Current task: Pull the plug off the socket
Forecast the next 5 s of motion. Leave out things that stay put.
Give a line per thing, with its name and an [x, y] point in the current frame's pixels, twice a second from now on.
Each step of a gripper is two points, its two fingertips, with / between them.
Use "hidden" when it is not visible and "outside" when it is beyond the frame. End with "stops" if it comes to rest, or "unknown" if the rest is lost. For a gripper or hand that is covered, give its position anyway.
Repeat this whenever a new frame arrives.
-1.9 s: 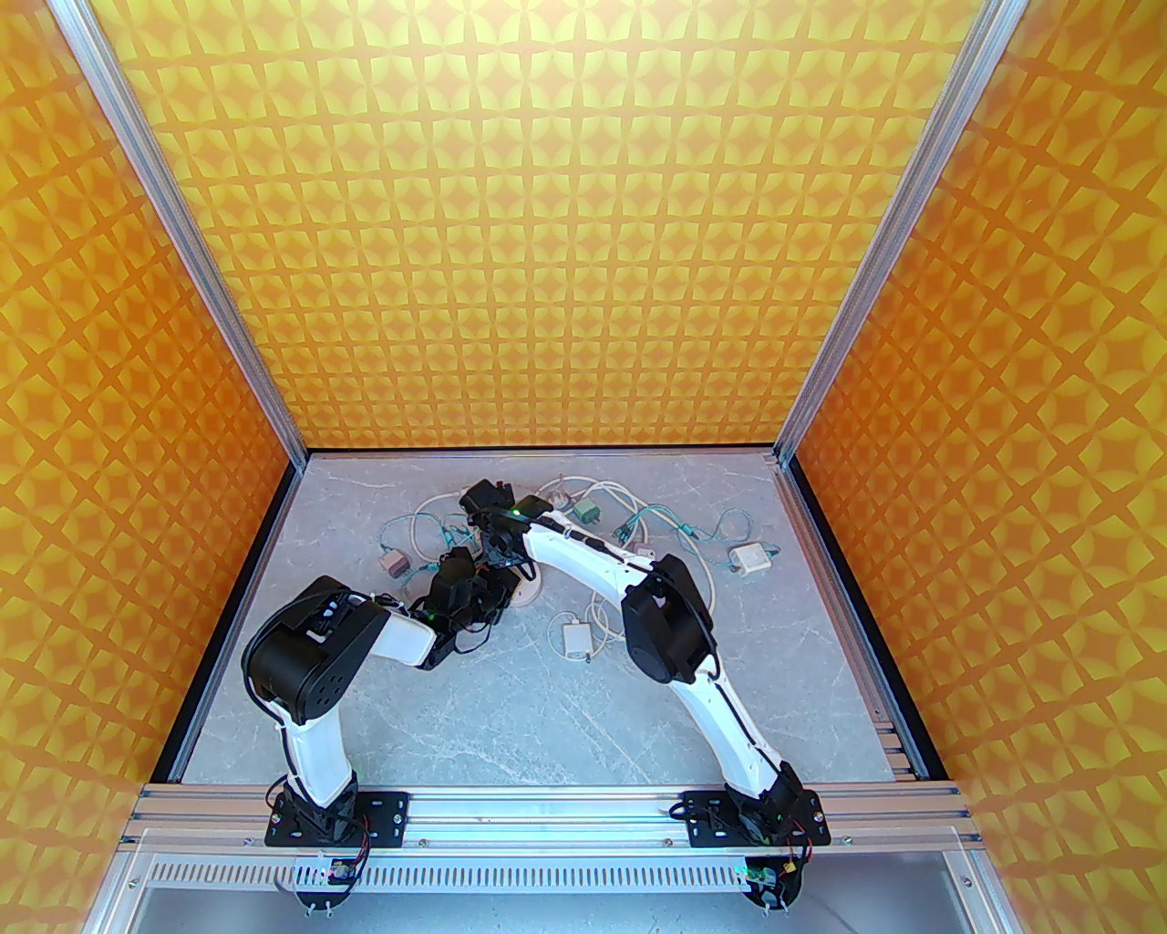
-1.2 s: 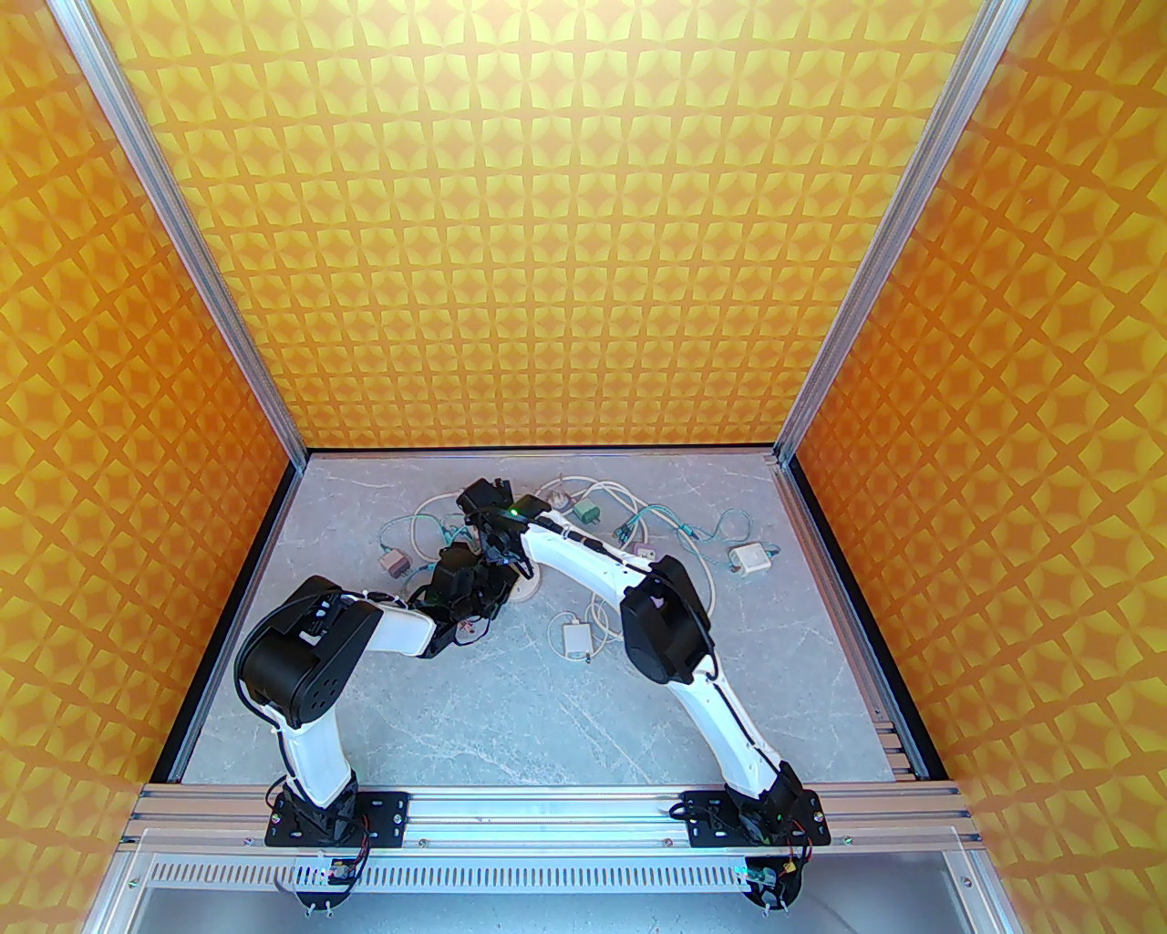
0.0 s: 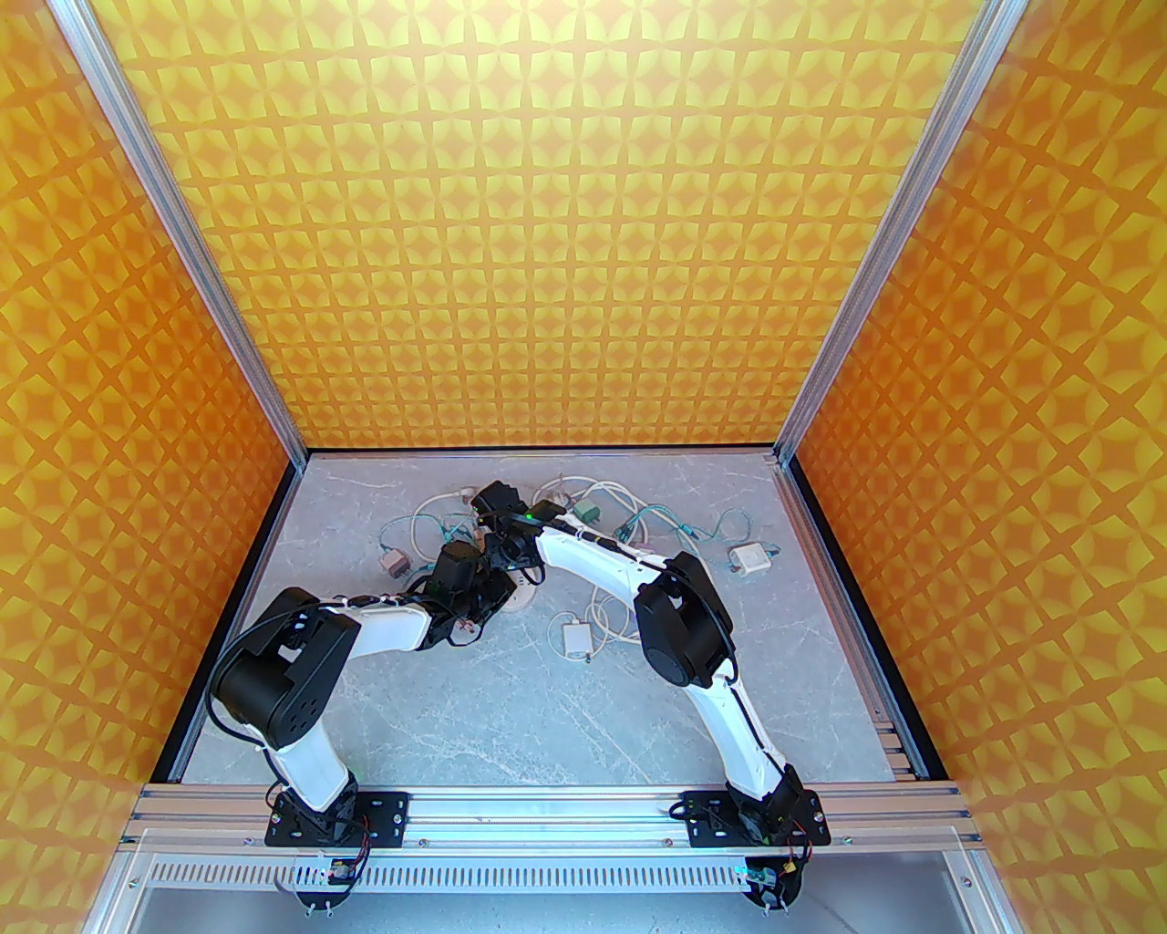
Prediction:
teal plug: [516, 567] [522, 568] [525, 573] [527, 571] [536, 576] stops
left gripper: [501, 571]/[516, 589] [504, 569]/[518, 587] [498, 564]/[509, 584] [527, 549]/[536, 567] [536, 570]/[550, 577] stops
right gripper: [507, 569]/[525, 564] [512, 568]/[528, 562] [510, 576]/[510, 551] [547, 576]/[547, 549] [564, 586]/[566, 569] [559, 587]/[562, 574] [552, 590]/[556, 579] [547, 587]/[551, 576] stops

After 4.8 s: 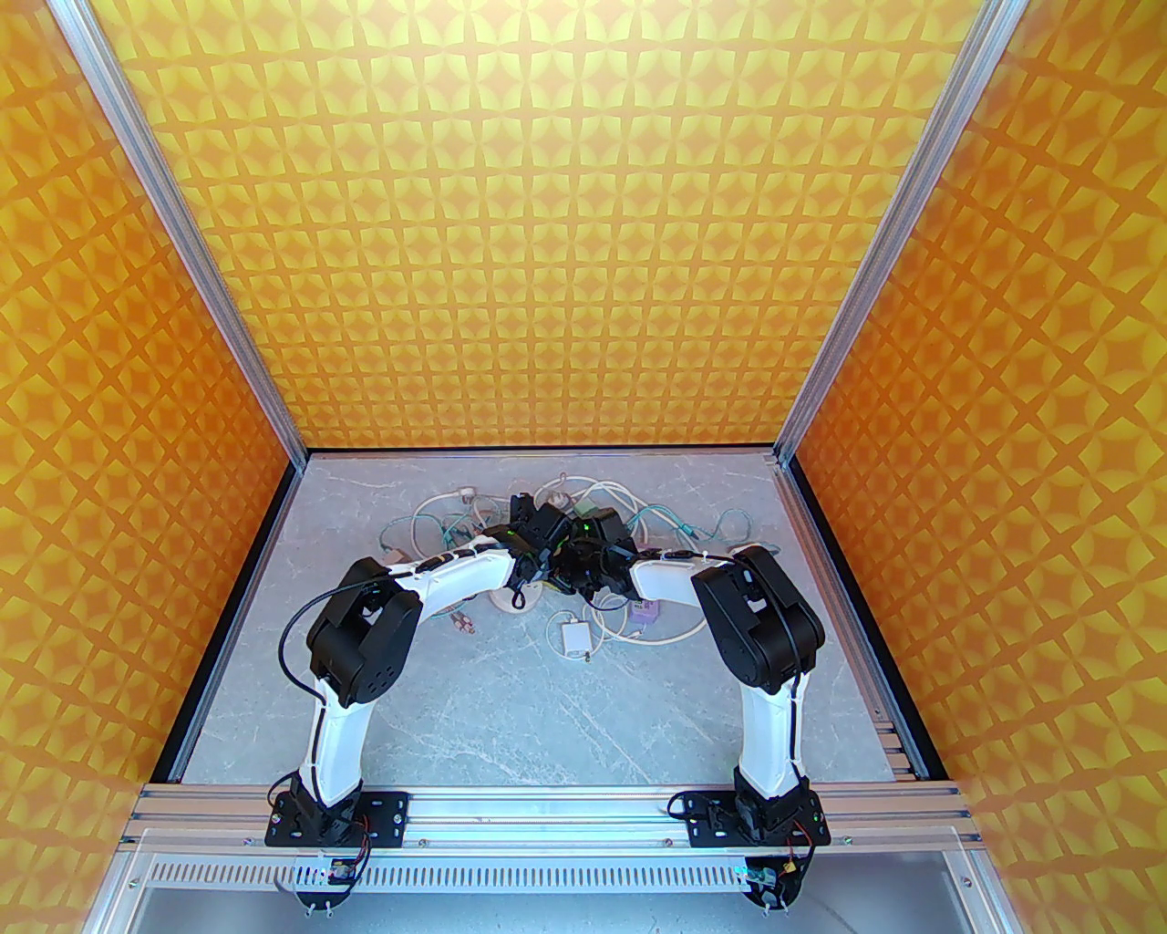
white charger with white cable: [576, 638] [576, 638] [577, 640] [579, 643] [576, 646] [562, 657] stops
right gripper: [542, 582]/[545, 571] [542, 582]/[545, 571] [545, 588]/[549, 577] [551, 598]/[557, 587] [532, 597]/[538, 586] [522, 607]/[529, 597] [514, 598]/[522, 587] stops

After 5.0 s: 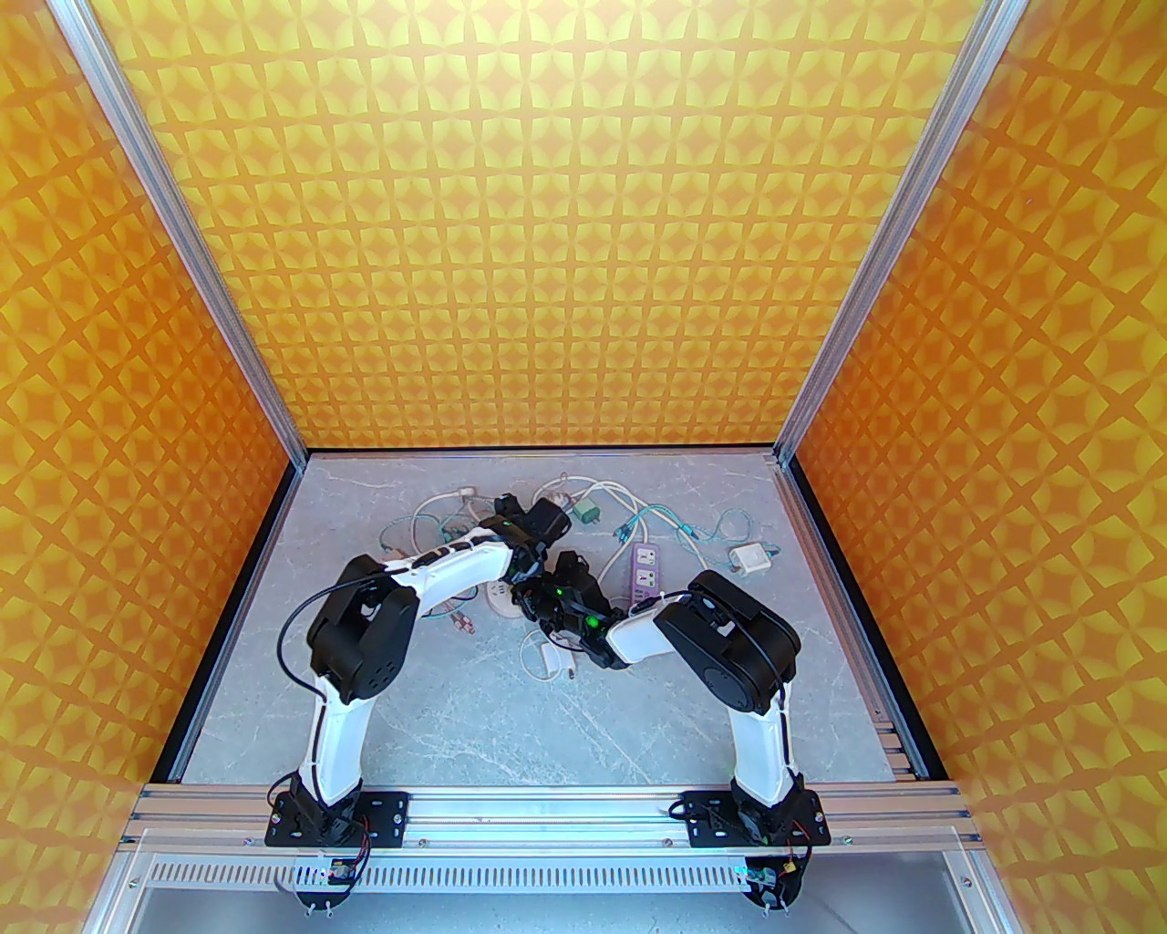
teal plug: [531, 573] [533, 573] [537, 573] [539, 574] [530, 571] [534, 562] [550, 551] [565, 540] [572, 537] [580, 533] [585, 531]
left gripper: [522, 569]/[540, 576] [524, 569]/[542, 576] [528, 570]/[546, 577] [530, 570]/[549, 577] [521, 567]/[539, 574] [525, 559]/[544, 564] [540, 548]/[561, 550] [554, 536]/[578, 536] [457, 526]/[491, 531] [356, 553]/[409, 550] [301, 590]/[372, 574]
right gripper: [509, 595]/[516, 584] [508, 595]/[515, 584] [507, 594]/[514, 583] [505, 593]/[512, 582] [503, 595]/[511, 584] [524, 589]/[532, 576] [559, 576]/[569, 560] [594, 564]/[605, 544] [637, 556]/[694, 560] [666, 558]/[748, 570] [675, 567]/[752, 571]

